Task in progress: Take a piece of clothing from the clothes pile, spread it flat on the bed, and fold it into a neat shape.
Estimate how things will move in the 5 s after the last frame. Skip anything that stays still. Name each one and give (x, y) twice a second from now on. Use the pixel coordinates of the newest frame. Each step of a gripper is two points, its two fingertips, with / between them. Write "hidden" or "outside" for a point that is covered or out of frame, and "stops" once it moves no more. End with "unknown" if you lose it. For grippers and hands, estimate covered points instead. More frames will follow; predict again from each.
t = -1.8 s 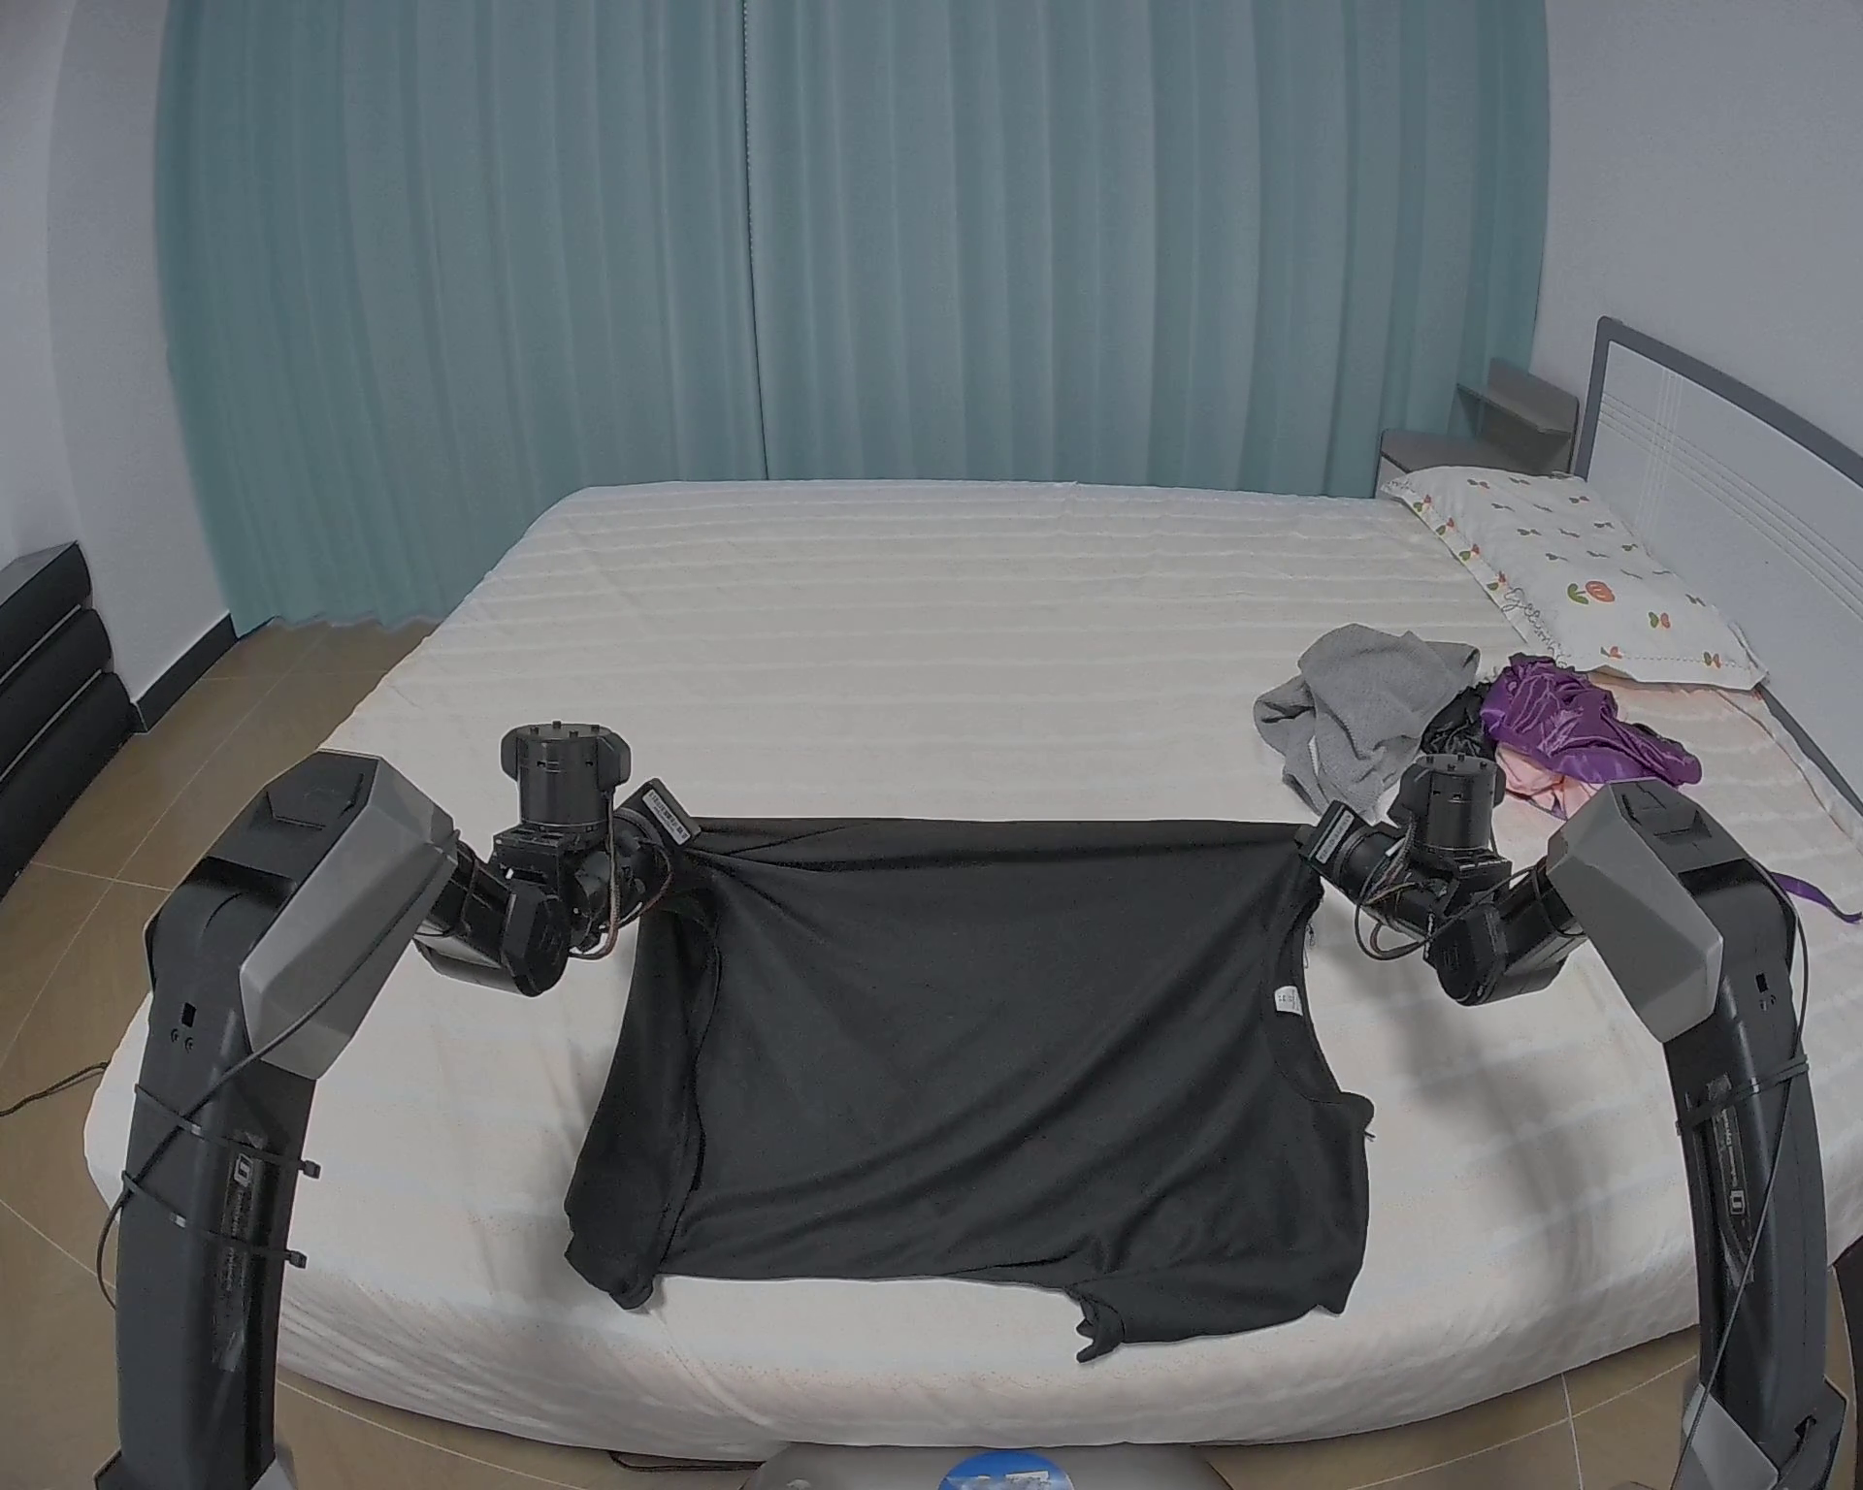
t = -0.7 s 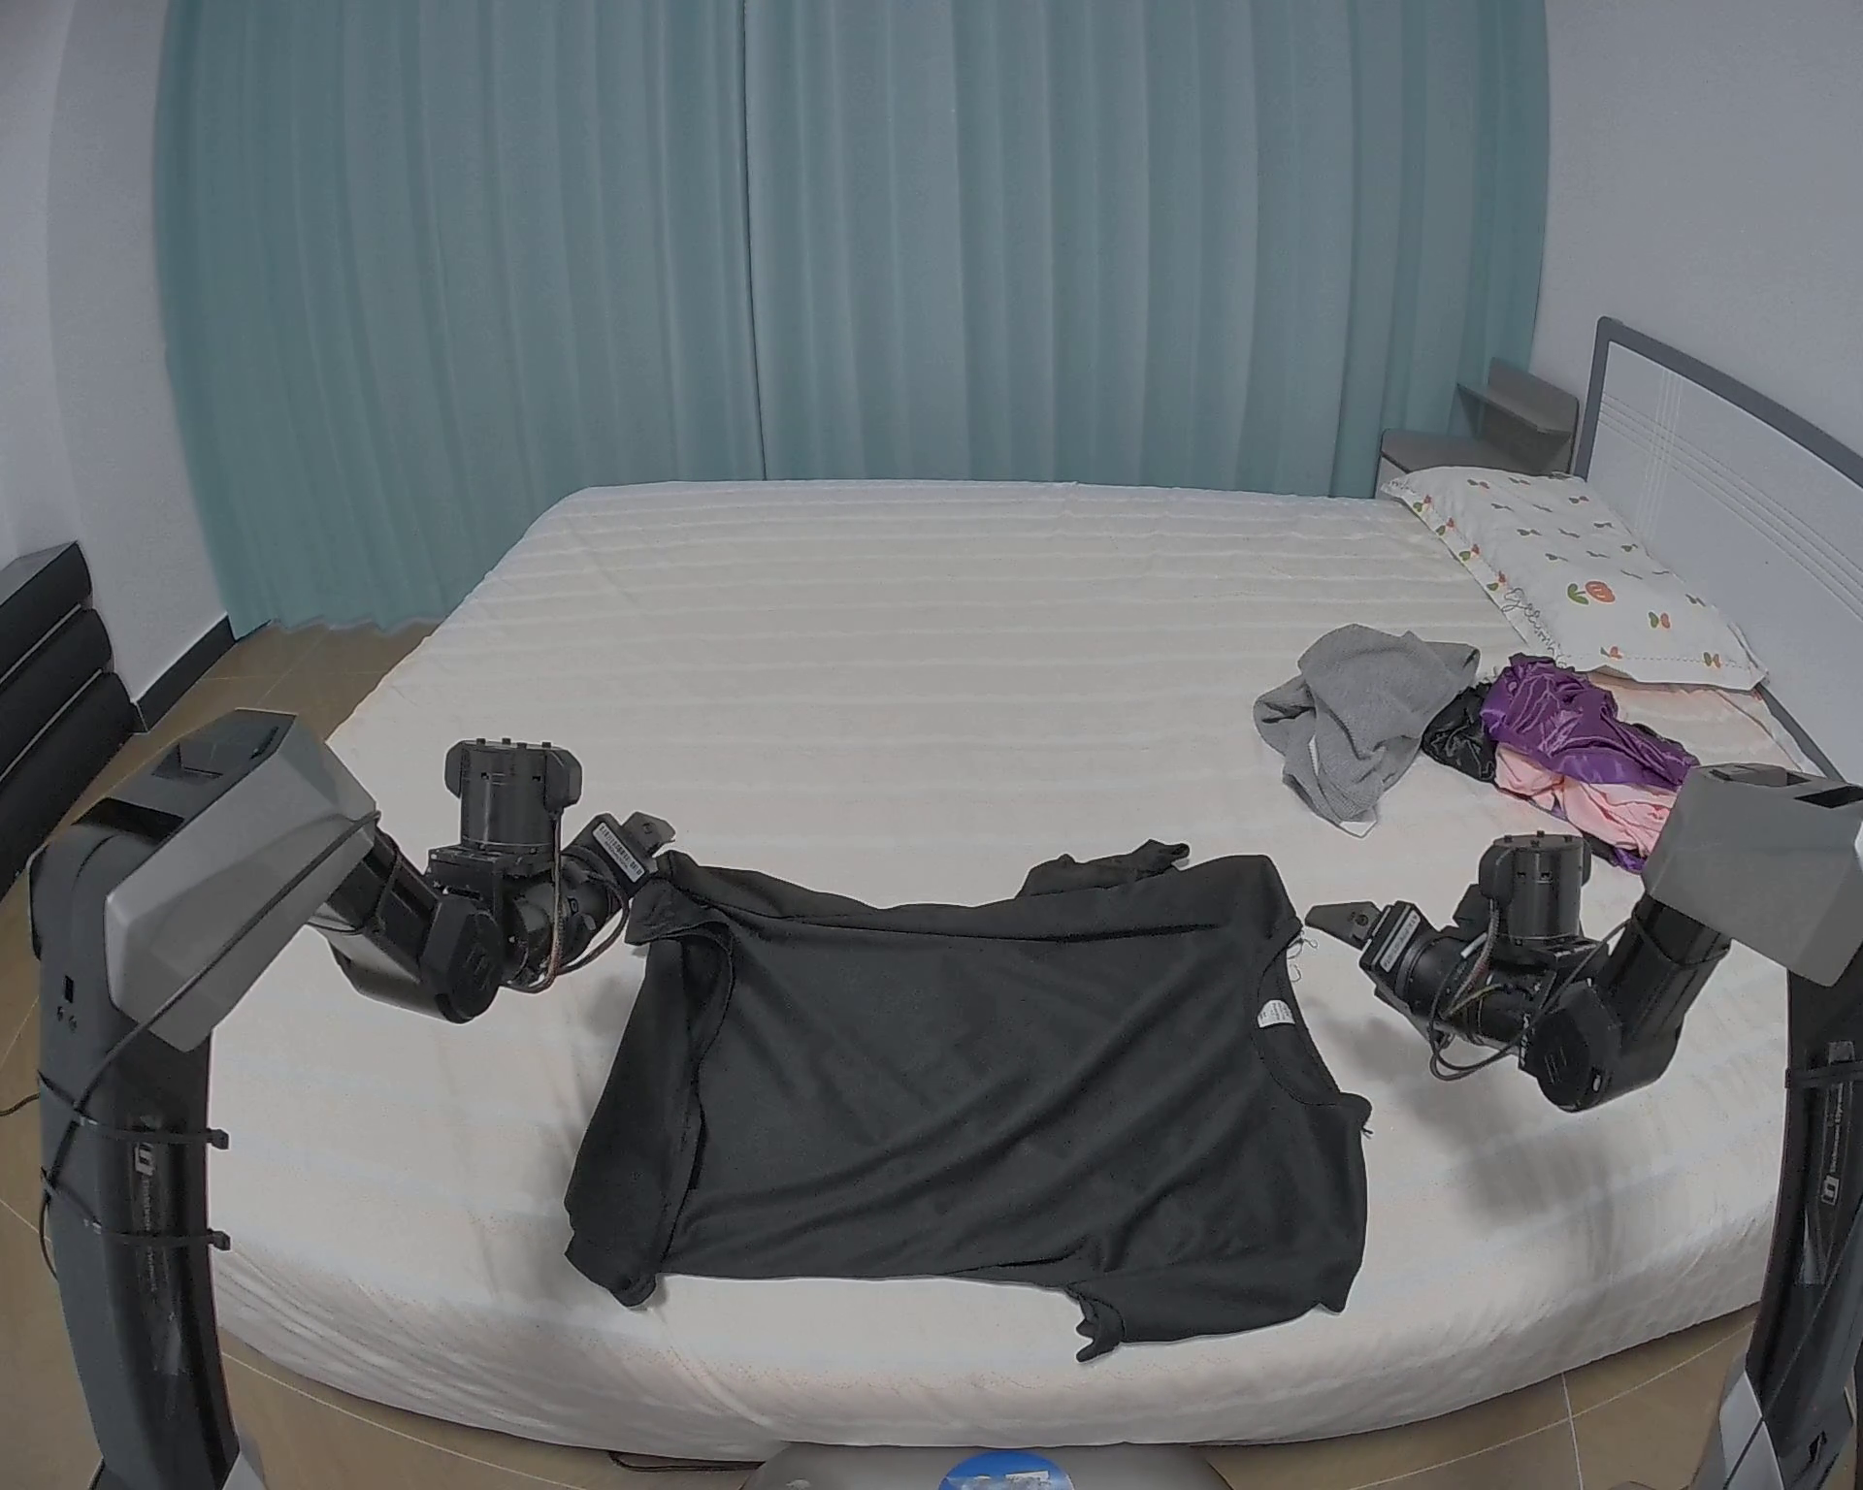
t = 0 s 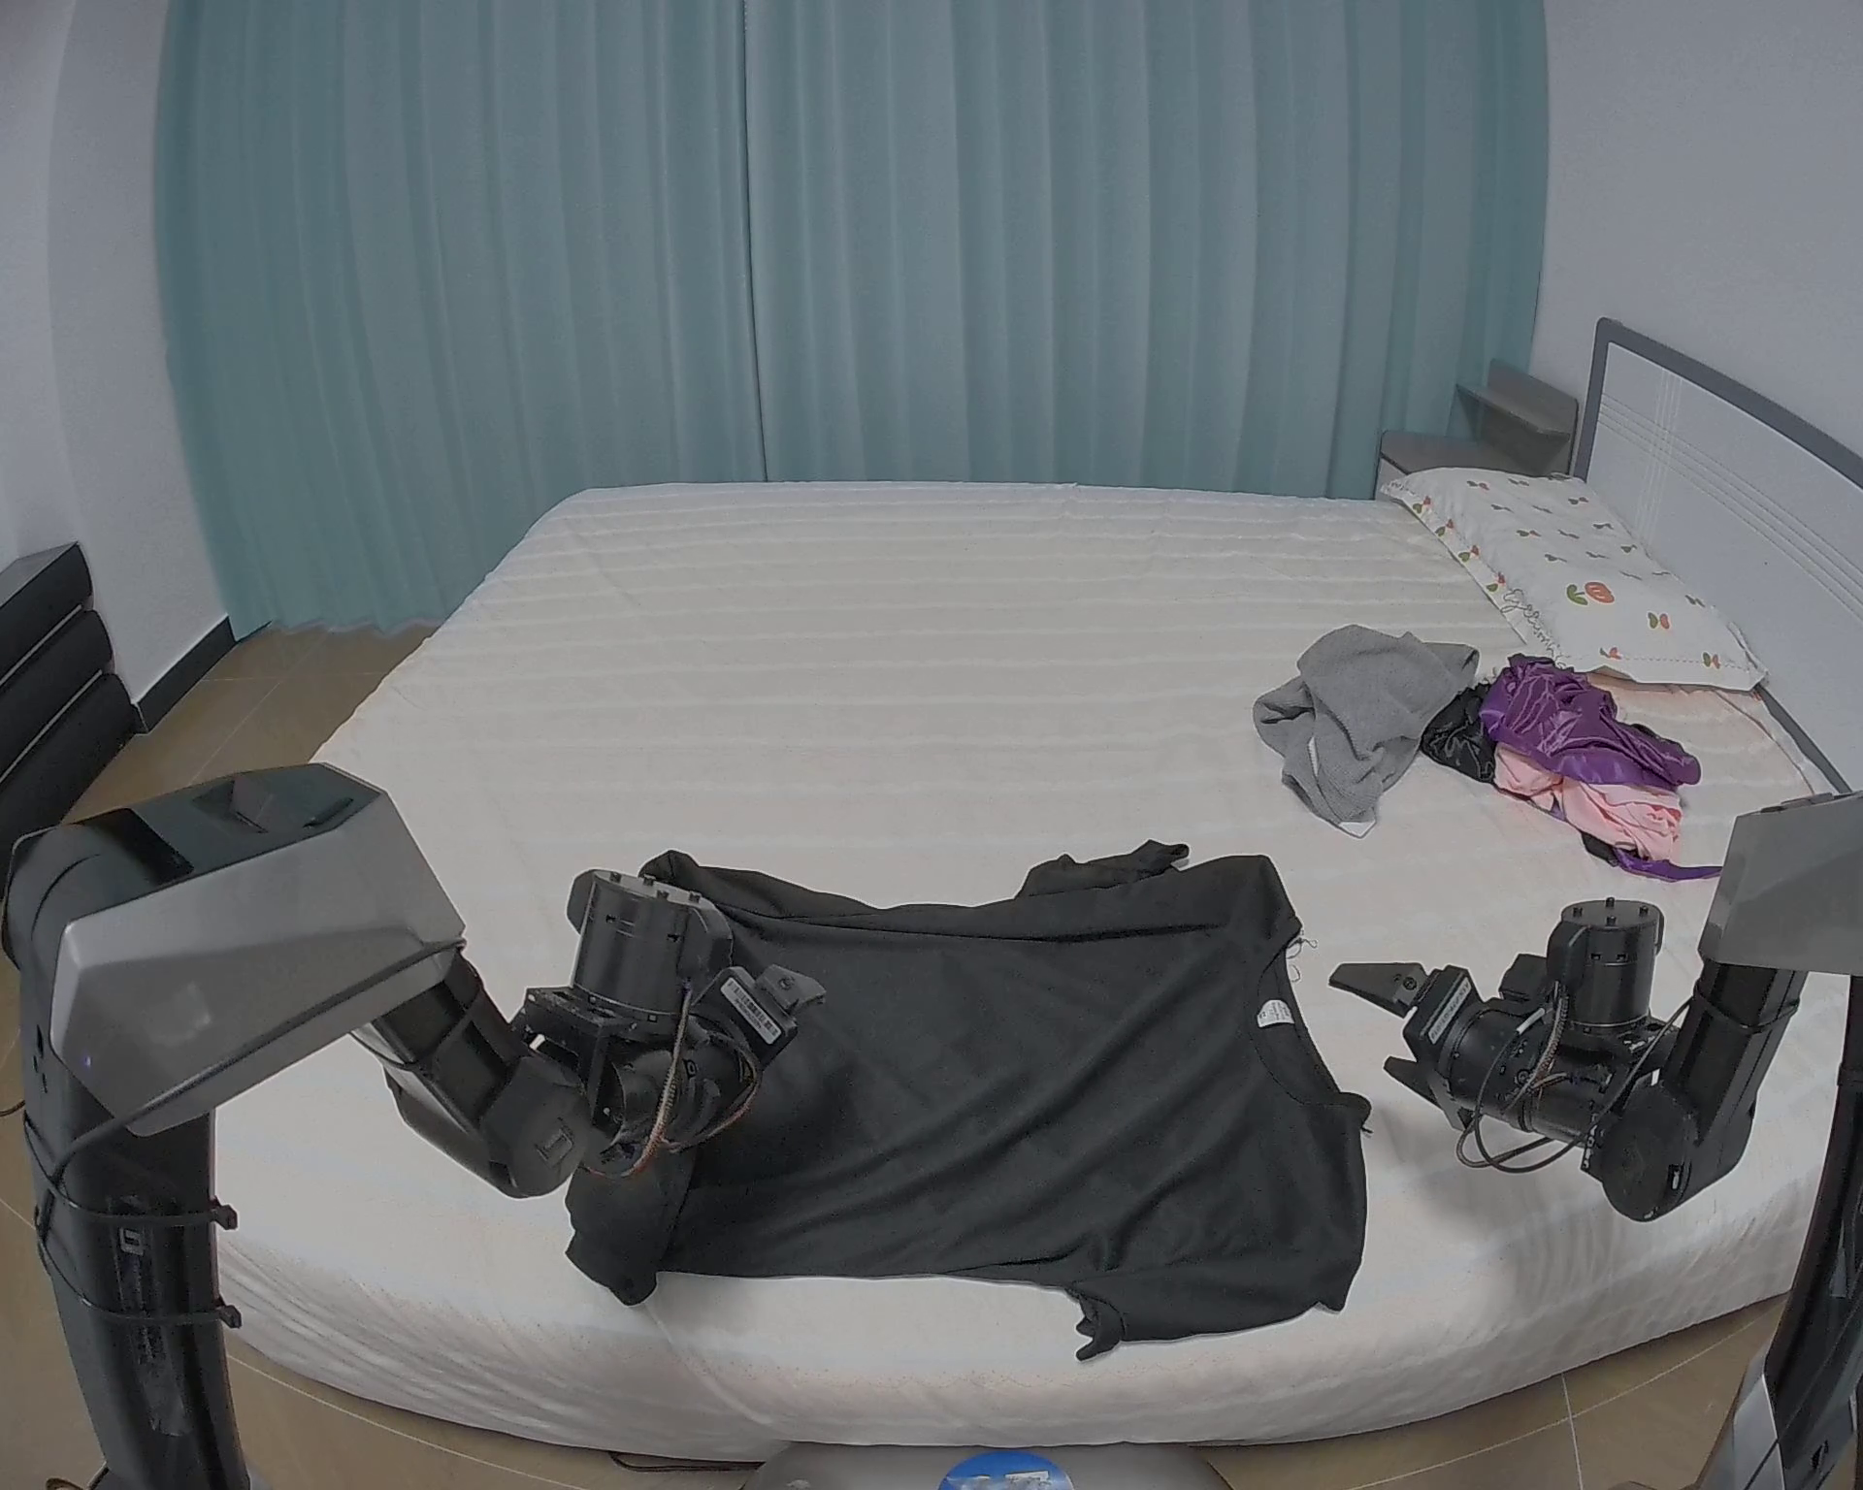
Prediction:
black T-shirt: (981, 1088) (981, 1088) (975, 1088) (958, 1088) (955, 1088) (952, 1088) (952, 1088) (952, 1088) (946, 1087) stops
robot's left gripper: (720, 1091)/(810, 995) (705, 1126)/(805, 1045) (590, 1104)/(694, 1039) (497, 1091)/(596, 1024) (465, 1060)/(559, 985) (594, 1012)/(676, 915) (717, 935)/(791, 844) (727, 949)/(803, 870) (606, 891)/(677, 815) (521, 862)/(587, 784) (507, 926)/(571, 840)
robot's right gripper: (1337, 978)/(1390, 1064) (1321, 1008)/(1377, 1091) (1320, 1012)/(1376, 1095) (1322, 1013)/(1378, 1095) (1322, 1014)/(1378, 1096) (1318, 1019)/(1374, 1101) (1315, 1027)/(1372, 1108) (1306, 1037)/(1364, 1116) (1305, 1039)/(1364, 1119) stops

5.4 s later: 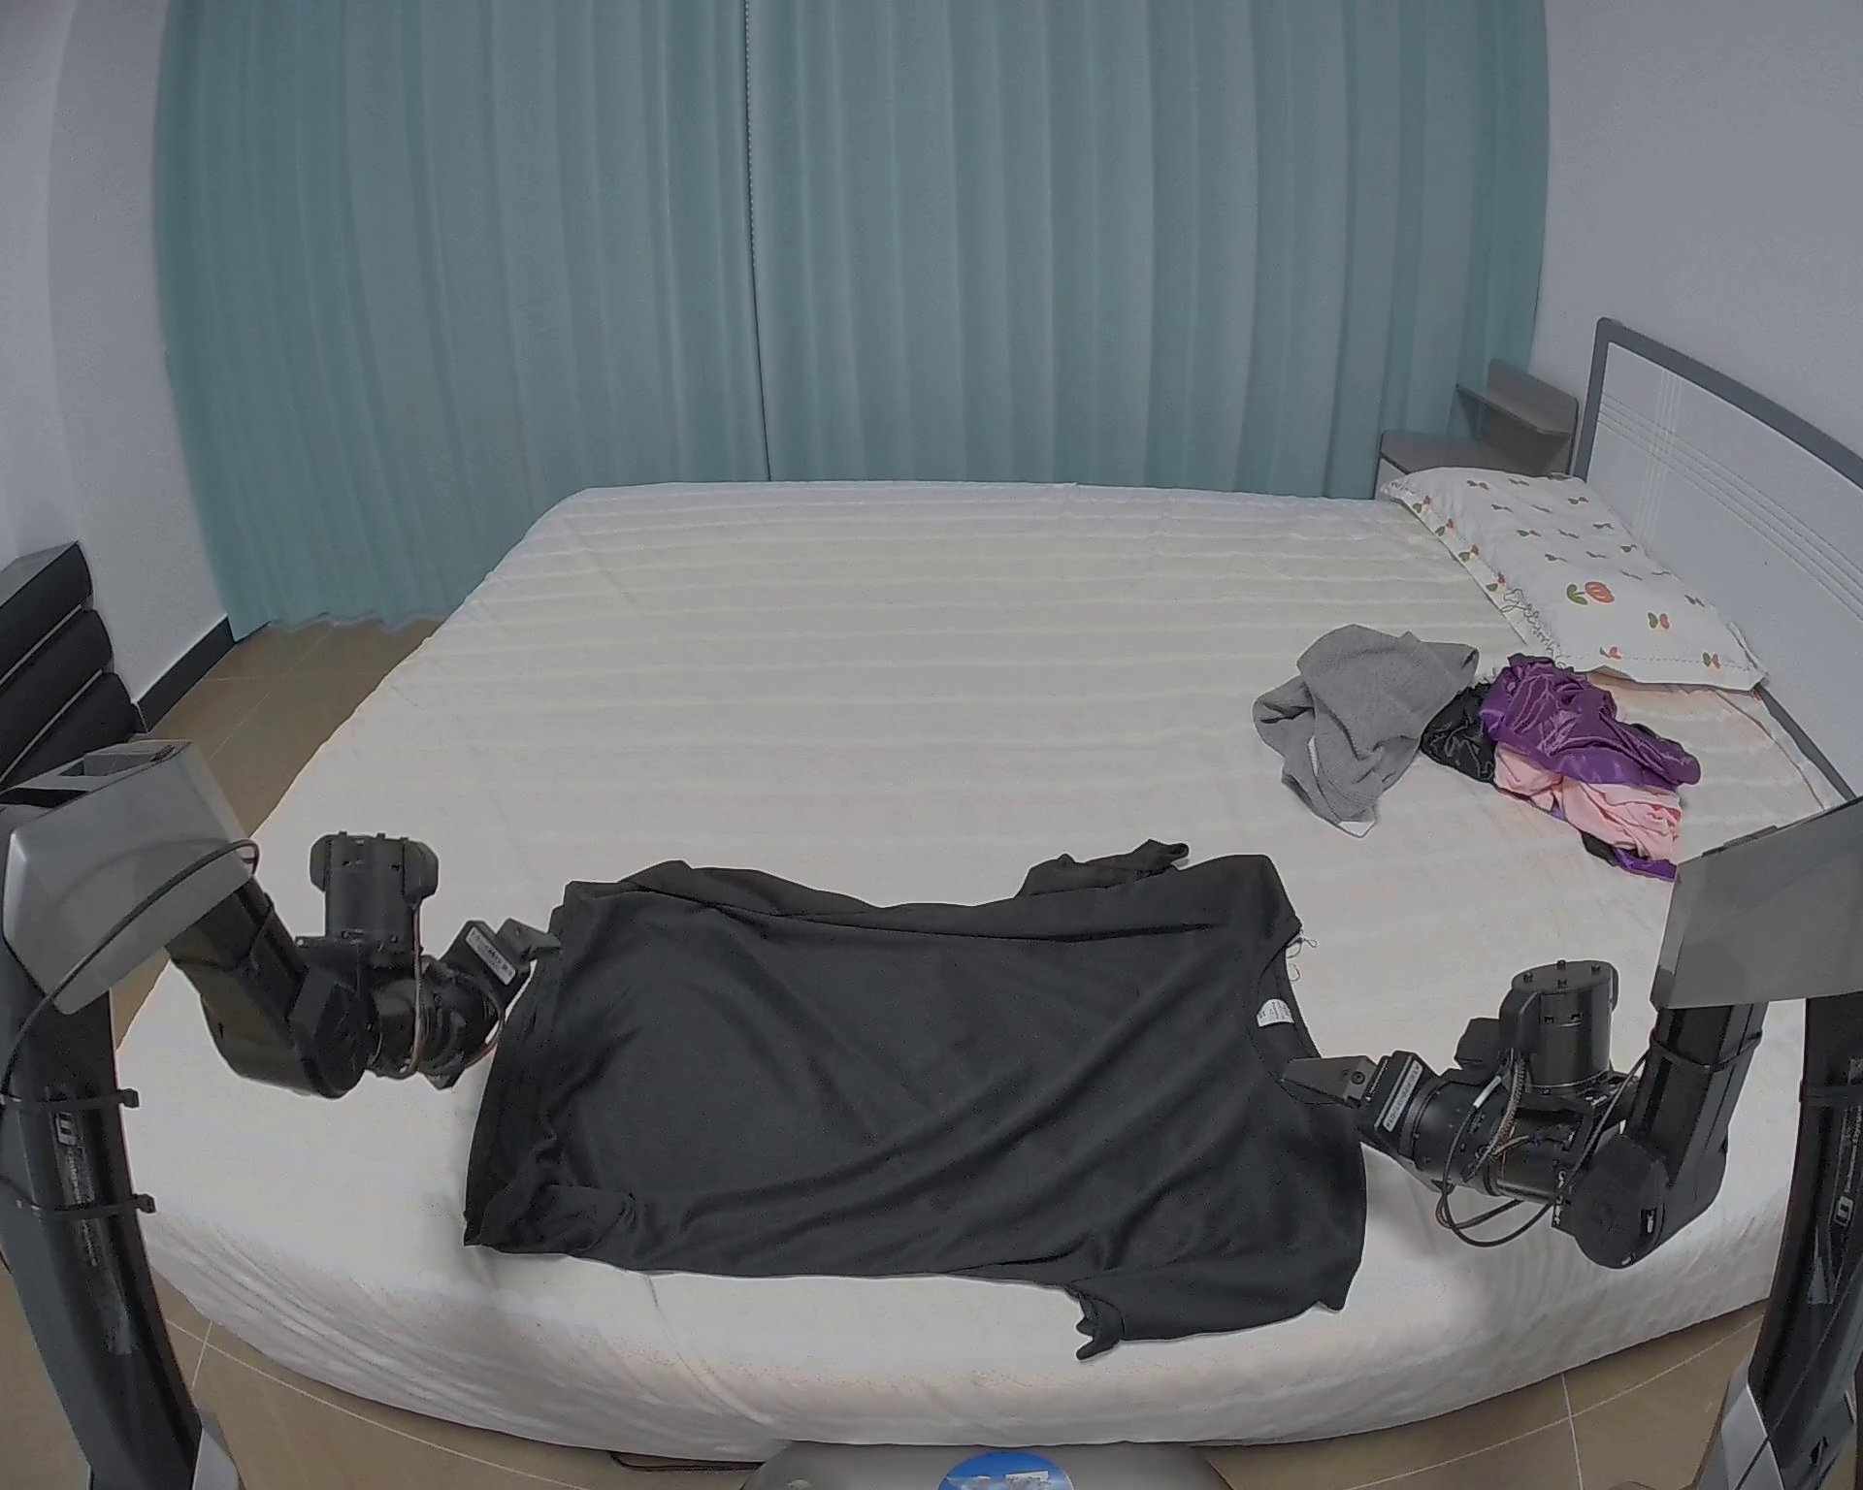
black T-shirt: (934, 1083) (934, 1056) (934, 1027) (934, 1027) (934, 1027) (930, 1030) (929, 1030) (922, 1021) (916, 1003) stops
robot's left gripper: (487, 1042)/(555, 950) (479, 1156)/(554, 1064) (483, 1182)/(569, 1105) (483, 1204)/(573, 1134) (497, 1170)/(503, 1166) (464, 1158)/(470, 1154) (467, 1156)/(473, 1152) (476, 1158)/(481, 1154) (494, 1151)/(499, 1147) stops
robot's right gripper: (1291, 1073)/(1364, 1134) (1304, 1101)/(1378, 1153) (1303, 1122)/(1378, 1174) (1302, 1128)/(1376, 1180) (1301, 1134)/(1376, 1186) (1296, 1133)/(1371, 1184) (1283, 1153)/(1322, 1175) (1300, 1061)/(1304, 1064) (1270, 951)/(1275, 954) (1215, 925)/(1282, 971) (1235, 991)/(1318, 1039)

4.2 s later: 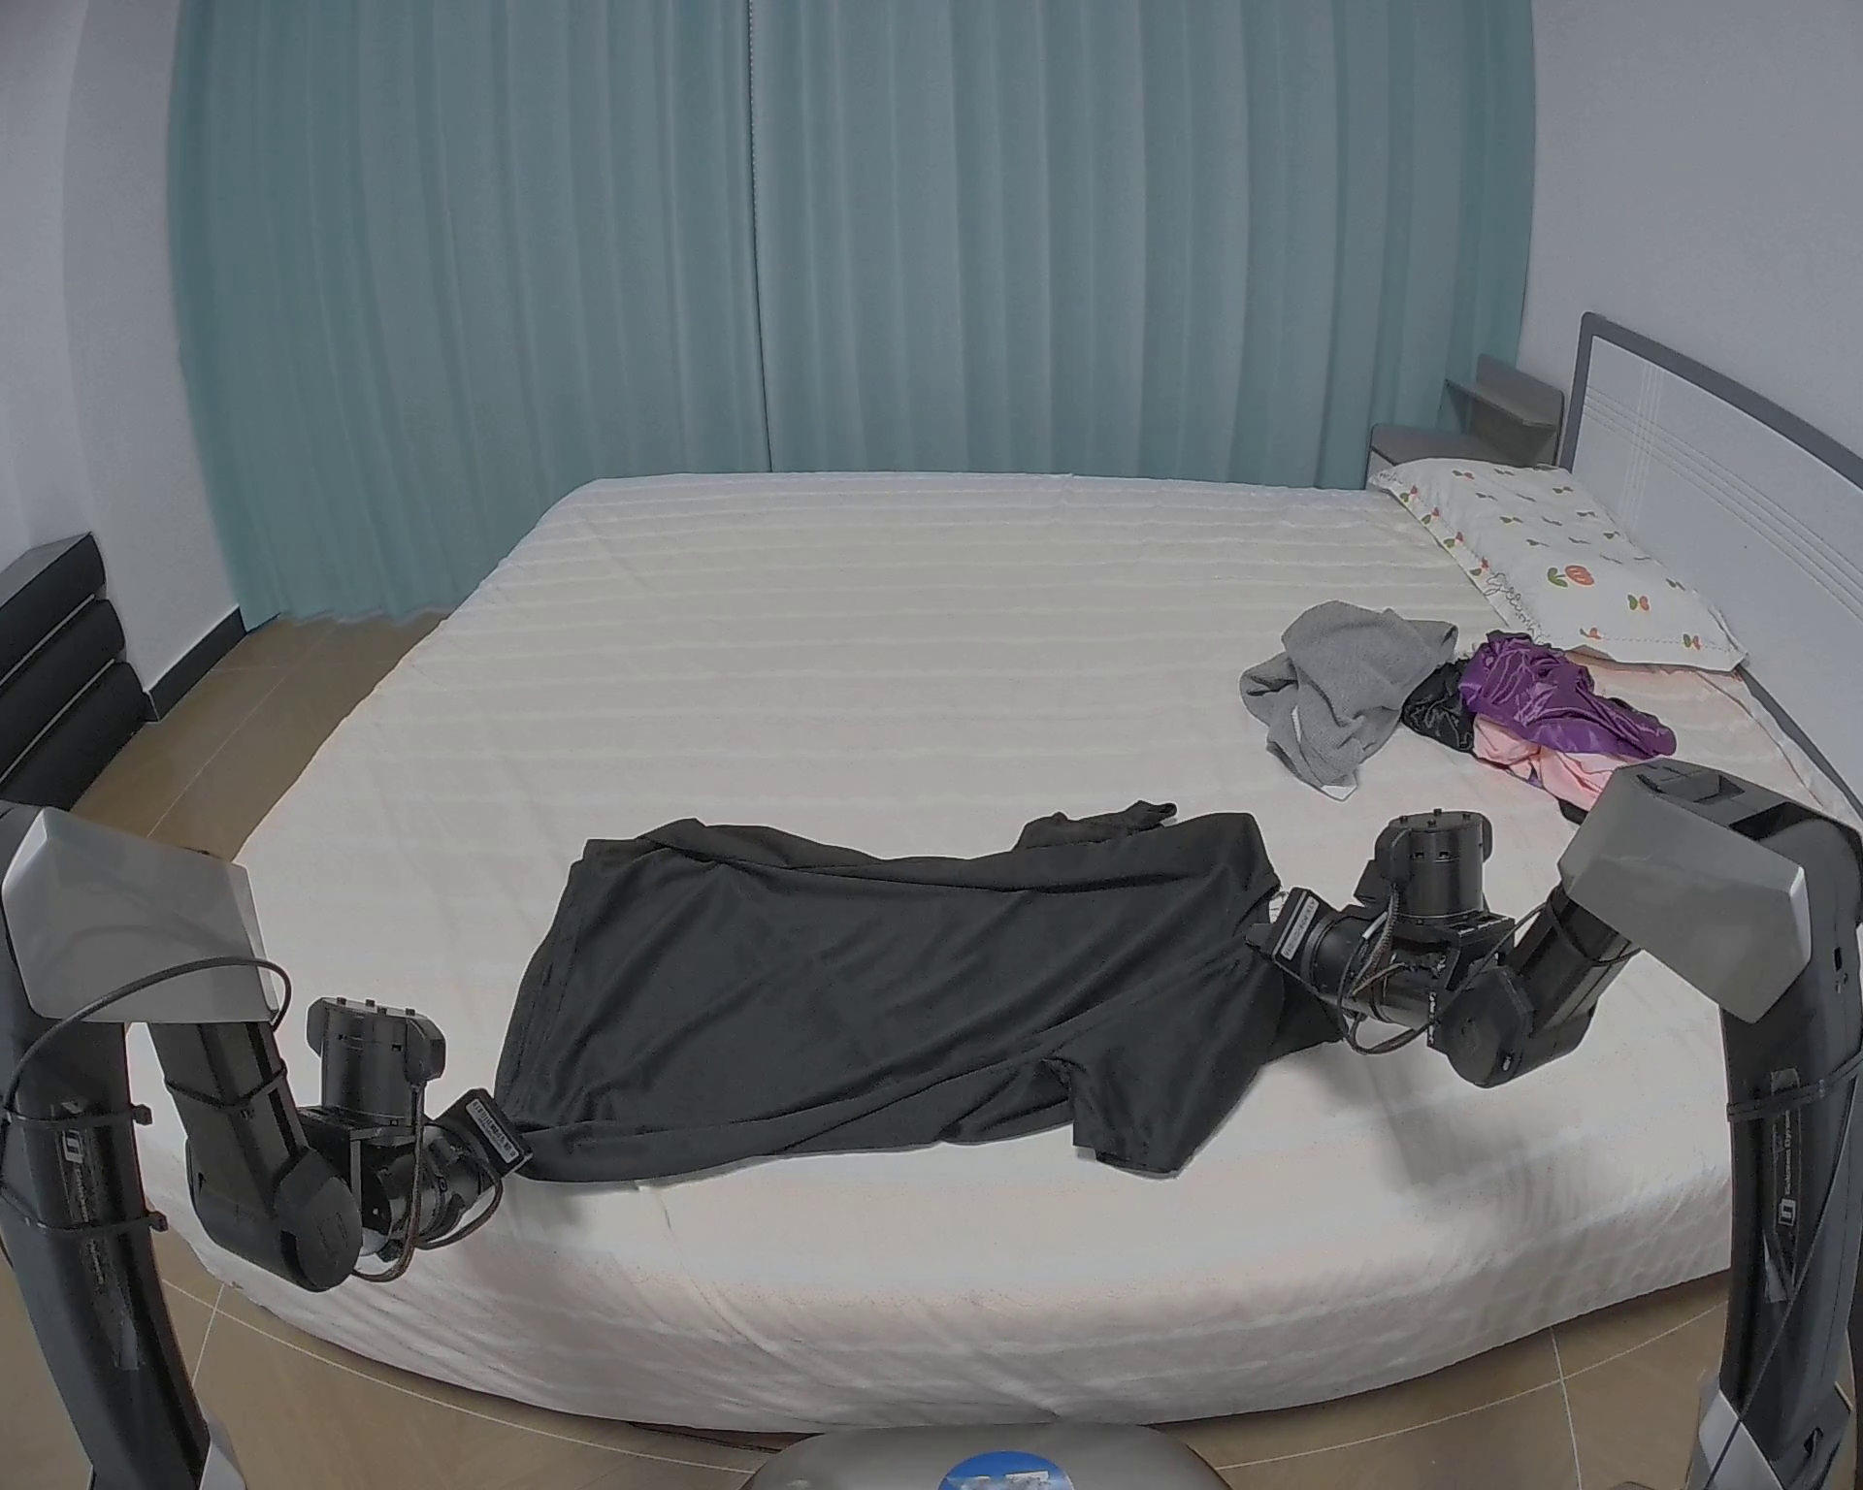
black T-shirt: (914, 995) (913, 996) (912, 997) (911, 999) (911, 1001) (934, 1024) (964, 1072) (969, 1086) stops
robot's left gripper: (496, 1153)/(501, 1149) (497, 1157)/(503, 1153) (495, 1161)/(501, 1157) (495, 1160)/(500, 1156) (495, 1165)/(500, 1161) (488, 1180)/(494, 1176) (483, 1241)/(490, 1239) (501, 1257)/(508, 1255) (444, 1267)/(560, 1237) (430, 1244)/(542, 1208) (430, 1238)/(541, 1200)
robot's right gripper: (1256, 937)/(1261, 941) (1224, 933)/(1304, 987) (1230, 1038)/(1314, 1083) (1192, 1047)/(1279, 1087) (1240, 1069)/(1245, 1072) (1342, 1147)/(1347, 1150) (1395, 1262)/(1401, 1263) (1340, 1241)/(1416, 1255) (1312, 1180)/(1397, 1202) (1392, 1199)/(1398, 1201) (1413, 1216)/(1419, 1218)

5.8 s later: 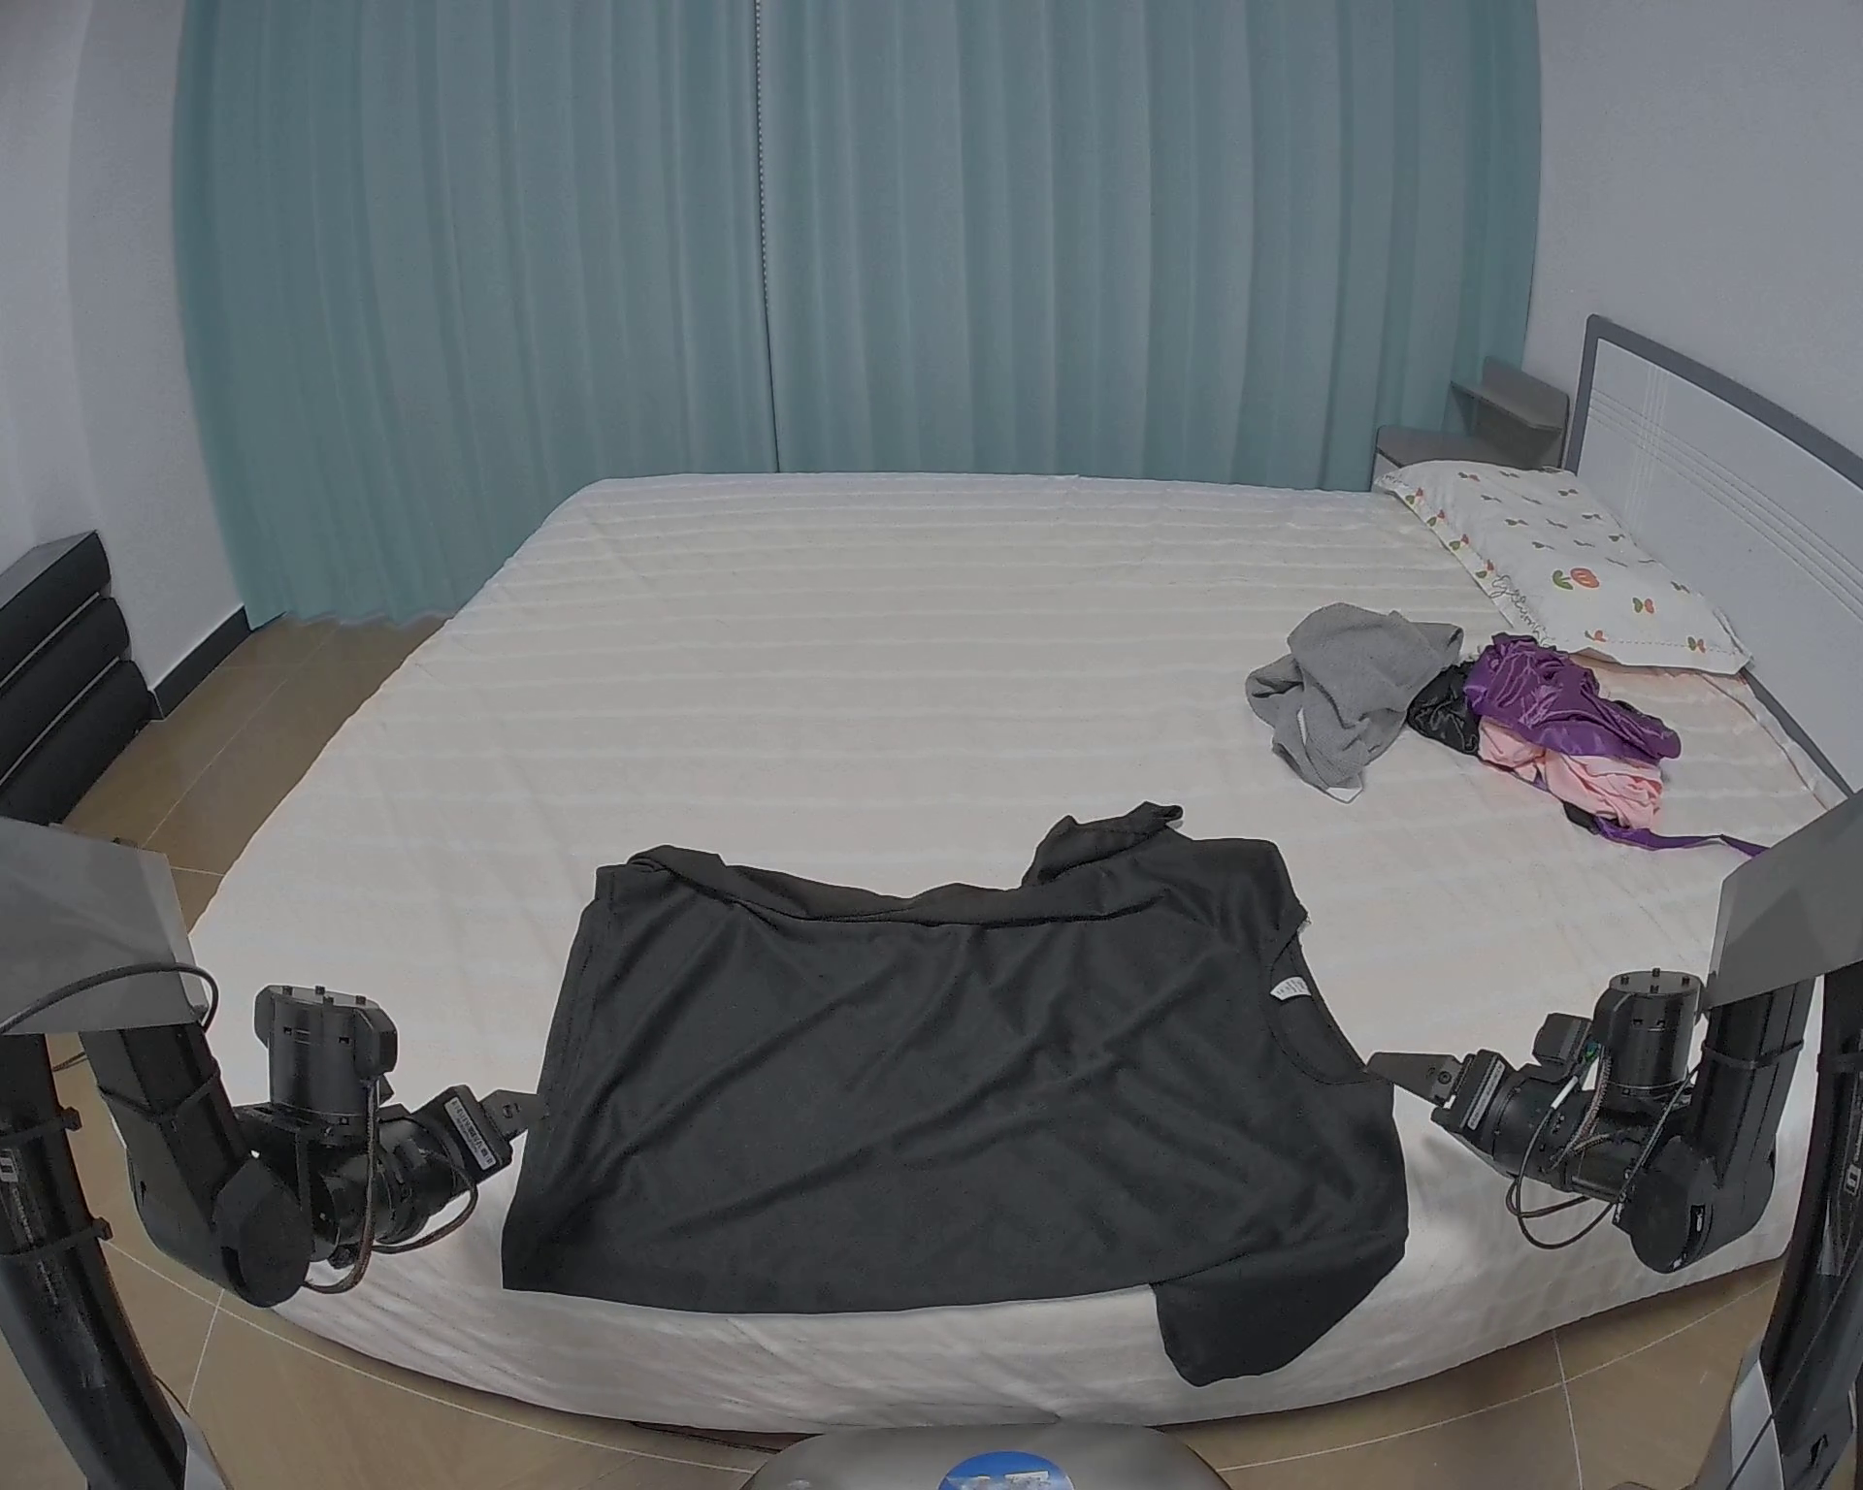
black T-shirt: (975, 1097) (1004, 1112) (1016, 1143) (1016, 1170) (1016, 1170) (1016, 1170) (1013, 1168) (1007, 1164) (1001, 1158) (996, 1152) (995, 1135)
robot's left gripper: (441, 1172)/(539, 1110) (437, 1161)/(528, 1091) (444, 1162)/(537, 1092) (462, 1123)/(552, 1048) (548, 936)/(630, 858) (600, 927)/(677, 854) (629, 939)/(670, 899) (617, 877)/(620, 872) (609, 852)/(612, 847) (597, 859)/(600, 854) (592, 864)/(596, 859)
robot's right gripper: (1374, 1064)/(1437, 1115) (1389, 1046)/(1449, 1099) (1389, 1042)/(1450, 1095) (1386, 1045)/(1447, 1097) (1381, 1054)/(1443, 1106) (1365, 1079)/(1428, 1129) (1360, 1086)/(1424, 1136) (1360, 1057)/(1424, 1109) (1324, 958)/(1390, 1013) (1289, 867)/(1365, 918) (1284, 886)/(1312, 902)

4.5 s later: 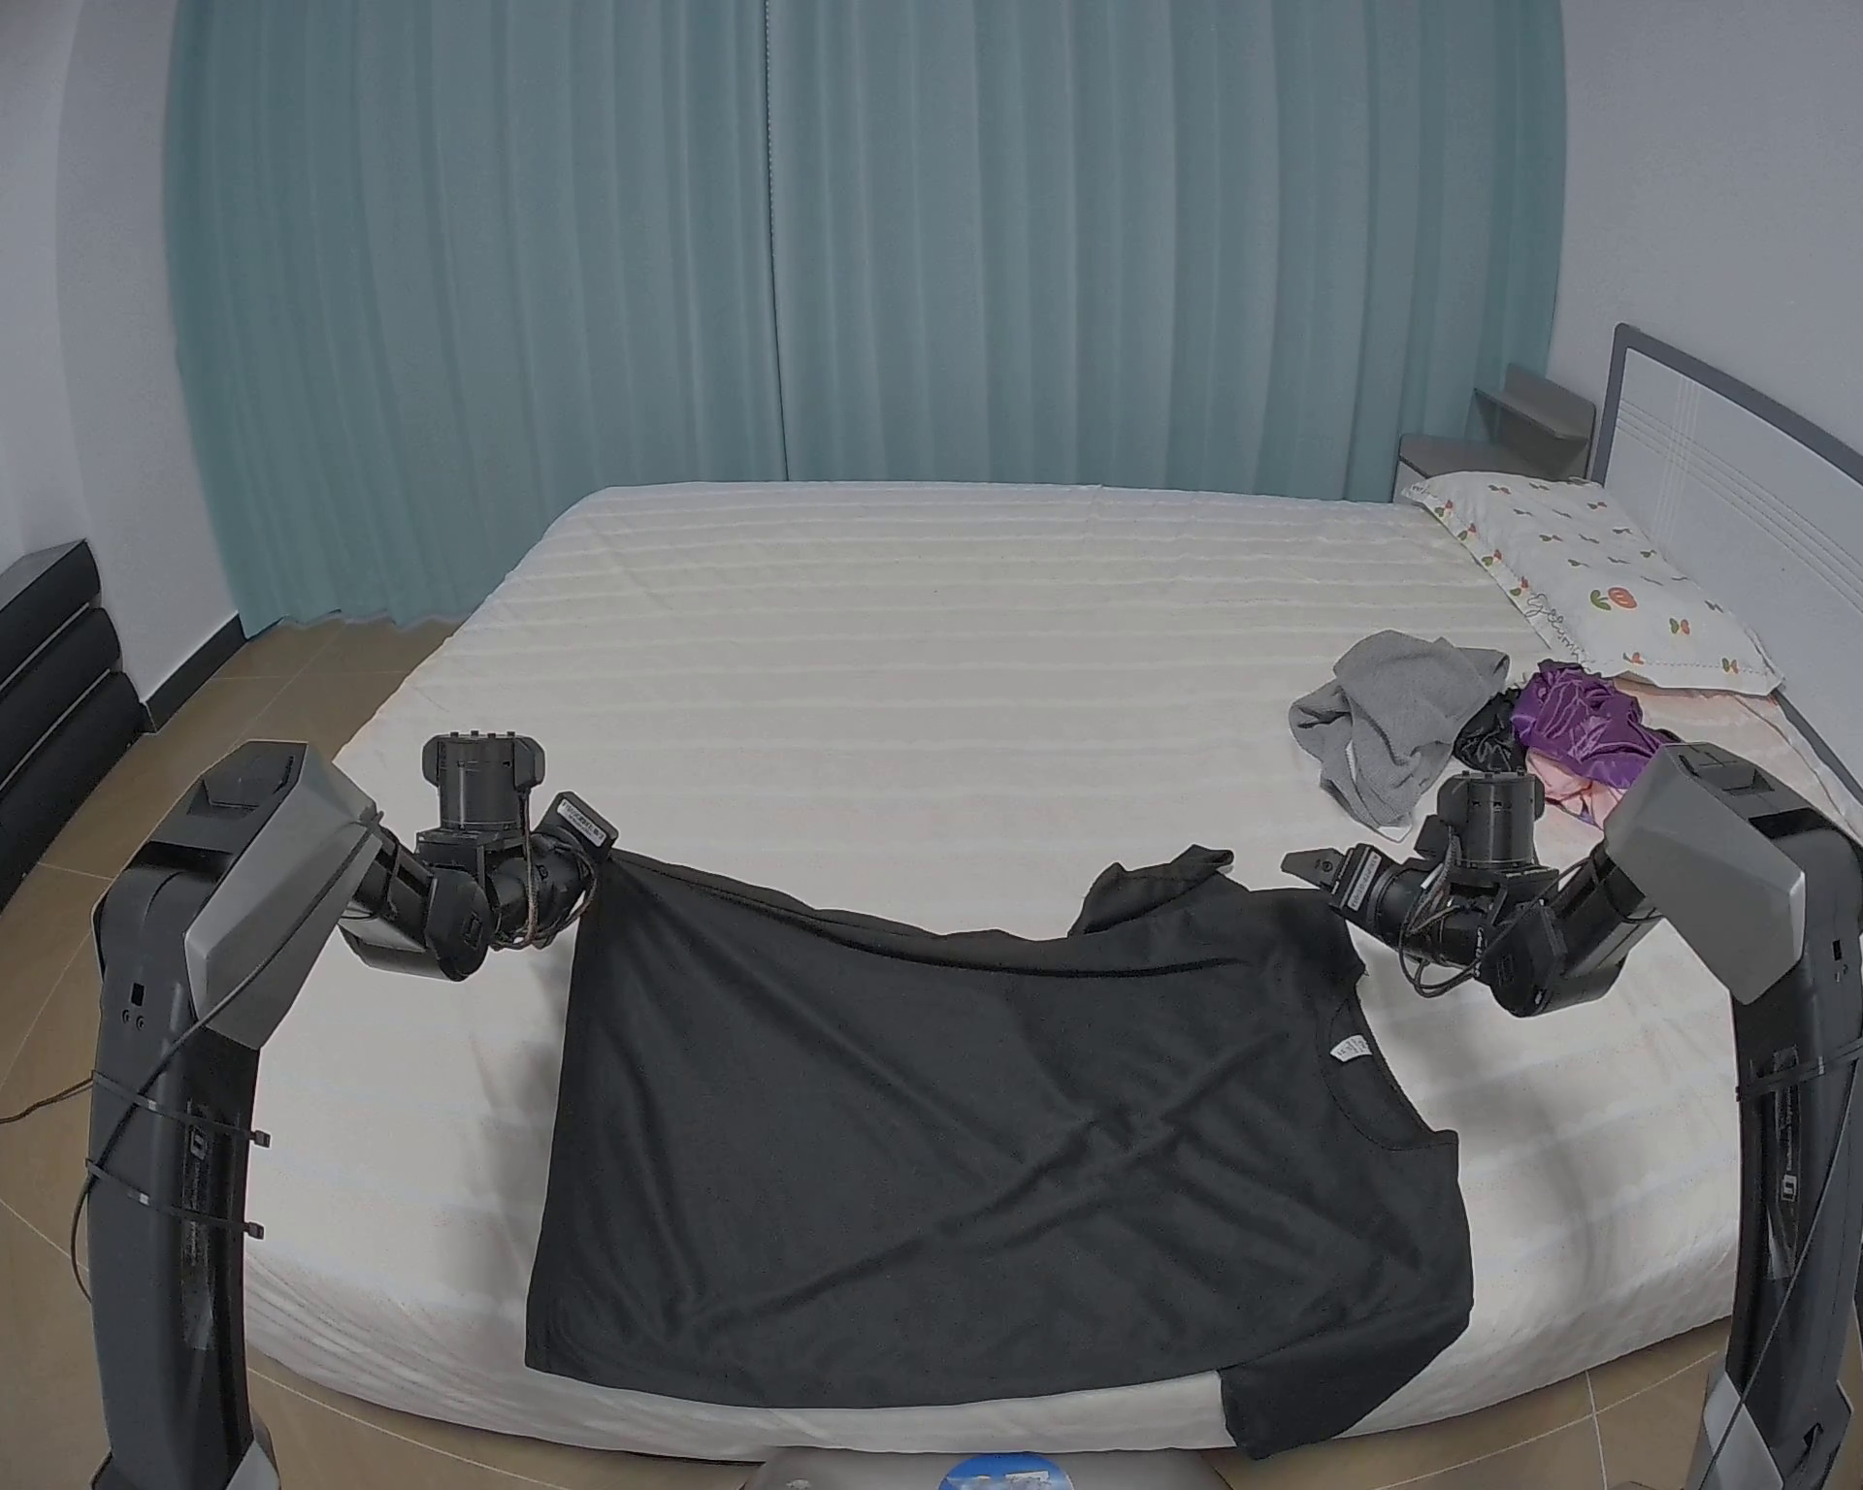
black T-shirt: (996, 1152) (995, 1135) (994, 1117) (993, 1100) (993, 1093) (993, 1087) (993, 1088) (995, 1098) stops
robot's left gripper: (597, 859)/(600, 854) (592, 864)/(596, 859) (584, 837)/(588, 832) (572, 819)/(575, 814) (563, 793)/(566, 788) (570, 798)/(572, 793) (577, 808)/(579, 803) (585, 830)/(587, 825) (564, 878)/(611, 792) (545, 910)/(593, 818) (513, 1008)/(568, 907)
robot's right gripper: (1289, 867)/(1365, 918) (1284, 886)/(1312, 902) (1334, 829)/(1338, 832) (1344, 809)/(1348, 812) (1346, 789)/(1350, 792) (1345, 789)/(1349, 792) (1334, 814)/(1338, 817) (1313, 830)/(1334, 844) (1294, 821)/(1365, 870) (1310, 873)/(1381, 925) (1347, 974)/(1419, 1030)

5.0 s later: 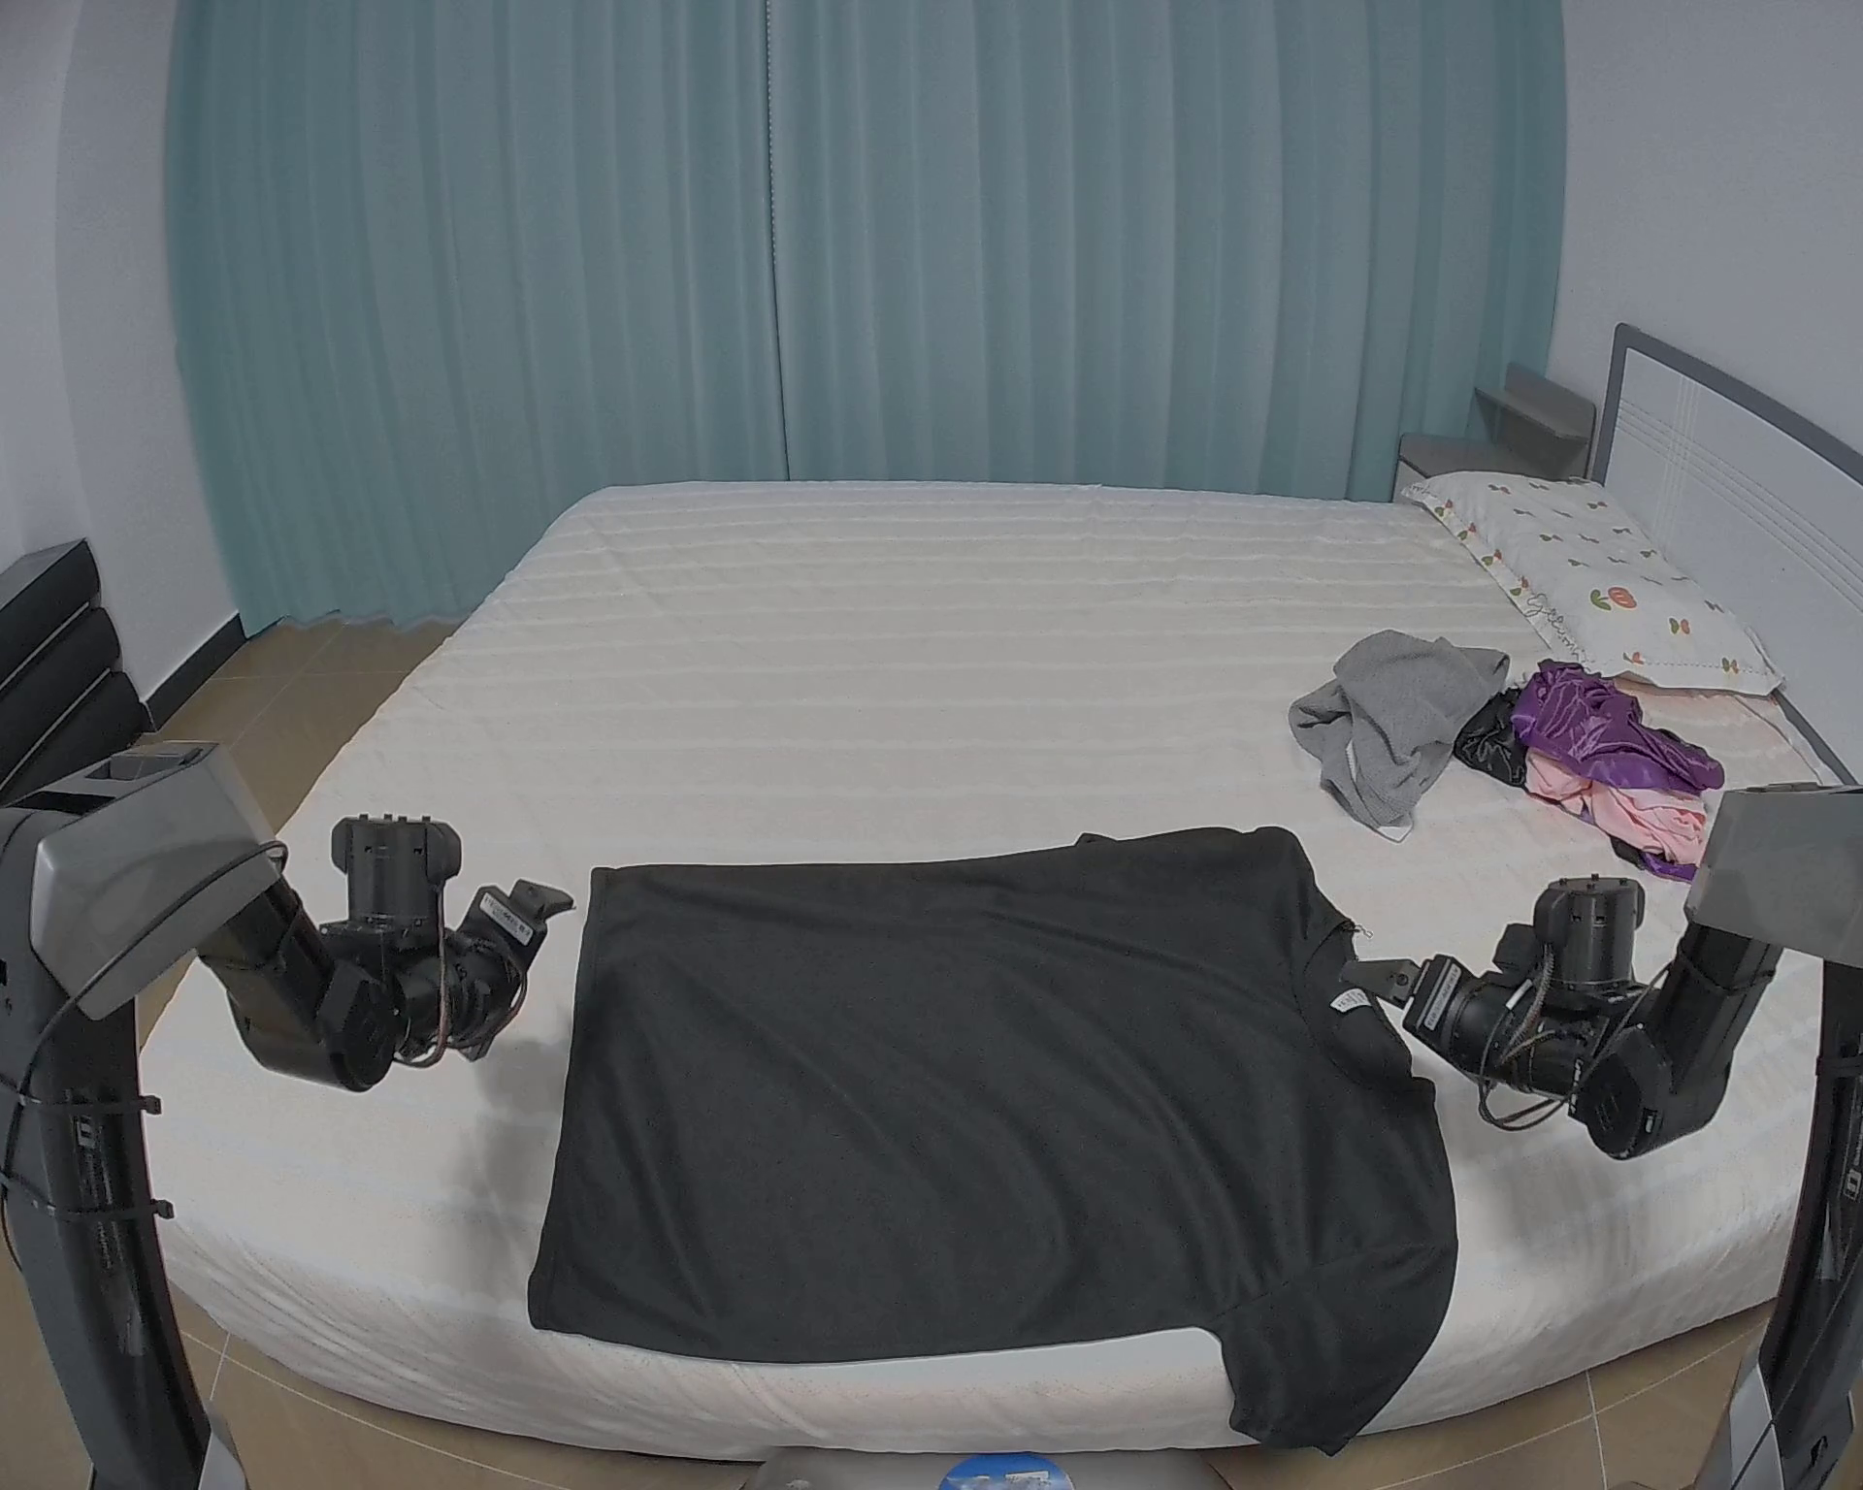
black T-shirt: (998, 1106) (1000, 1082) (1001, 1057) (1001, 1048) stops
robot's left gripper: (513, 1008)/(568, 907) (509, 1121)/(566, 1016) (523, 1159)/(594, 1069) (526, 1213)/(624, 1163) (547, 1217)/(652, 1174) (545, 1225)/(645, 1193) (577, 1225)/(583, 1223) (574, 1212)/(580, 1210) stops
robot's right gripper: (1347, 974)/(1419, 1030) (1379, 1020)/(1434, 1089) (1372, 1073)/(1428, 1141) (1363, 1082)/(1420, 1149) (1358, 1083)/(1416, 1149) (1358, 1081)/(1416, 1148) (1361, 1081)/(1419, 1147) (1369, 1104)/(1435, 1160) (1374, 1112)/(1441, 1164) (1411, 1108)/(1415, 1111) (1414, 1053)/(1418, 1056)

